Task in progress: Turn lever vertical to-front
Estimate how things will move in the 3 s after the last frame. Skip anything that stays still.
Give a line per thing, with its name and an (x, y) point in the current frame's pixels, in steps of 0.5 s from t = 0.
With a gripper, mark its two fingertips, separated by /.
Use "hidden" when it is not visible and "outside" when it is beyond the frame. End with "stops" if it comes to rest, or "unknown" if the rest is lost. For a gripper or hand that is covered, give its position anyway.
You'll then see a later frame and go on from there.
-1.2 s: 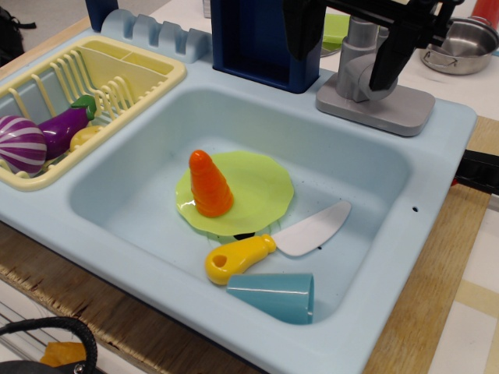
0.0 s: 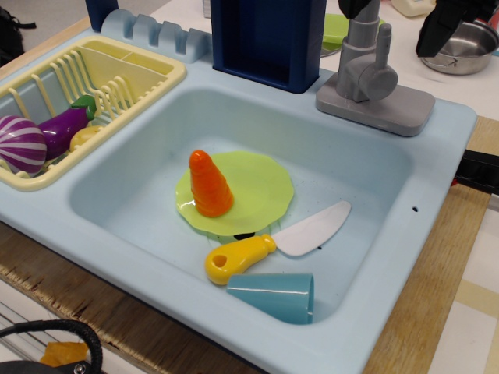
grey faucet lever: (379, 72) (379, 72) (378, 73) (376, 75) (372, 79) (369, 82) (369, 83)
black gripper: (350, 19)/(423, 56) (364, 36)/(413, 63) (370, 46)/(399, 61) (362, 56)/(385, 65) (337, 74)/(356, 79) (287, 125)/(301, 129) (253, 166)/(266, 169)

